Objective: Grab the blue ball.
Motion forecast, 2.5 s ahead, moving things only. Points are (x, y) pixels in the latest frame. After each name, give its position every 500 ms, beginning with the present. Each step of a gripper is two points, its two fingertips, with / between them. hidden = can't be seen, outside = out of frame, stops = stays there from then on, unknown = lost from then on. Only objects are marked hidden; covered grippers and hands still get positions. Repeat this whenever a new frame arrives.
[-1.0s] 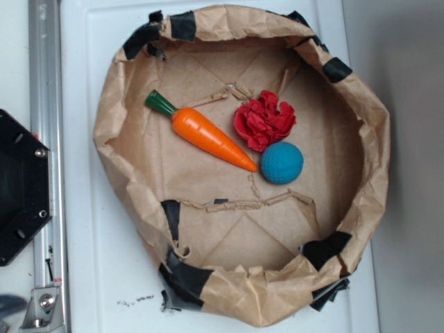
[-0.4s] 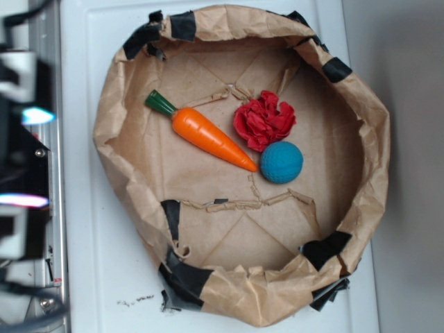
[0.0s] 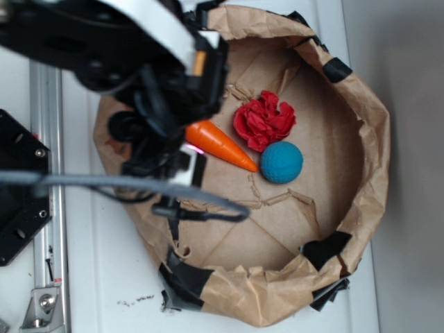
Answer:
blue ball: (282, 162) (282, 162) (276, 167) hidden hidden (219, 119)
robot's right gripper: (213, 88)/(194, 171) (288, 103)/(265, 169) (300, 149)/(262, 196) (283, 166)/(251, 200) (285, 121)/(273, 165) (205, 100)/(217, 146)

